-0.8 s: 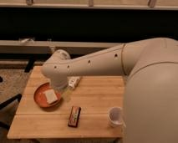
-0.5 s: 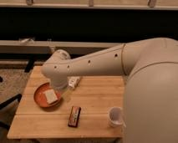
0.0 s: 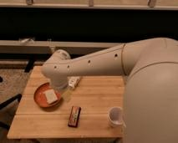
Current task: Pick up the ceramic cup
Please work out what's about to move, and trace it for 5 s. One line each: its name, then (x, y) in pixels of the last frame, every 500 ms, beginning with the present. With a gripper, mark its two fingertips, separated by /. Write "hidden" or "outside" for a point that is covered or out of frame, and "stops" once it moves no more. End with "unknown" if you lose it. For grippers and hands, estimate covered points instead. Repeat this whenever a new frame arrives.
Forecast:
robot's right gripper: (67, 102)/(51, 89) (67, 102)/(51, 89) (67, 102)/(51, 89) (67, 102)/(51, 89) (70, 102)/(54, 89) (86, 109)/(70, 95) (104, 115)/(88, 99) (114, 116)/(99, 100) (114, 119)/(100, 102) (111, 116)/(103, 107) (108, 109)/(107, 108)

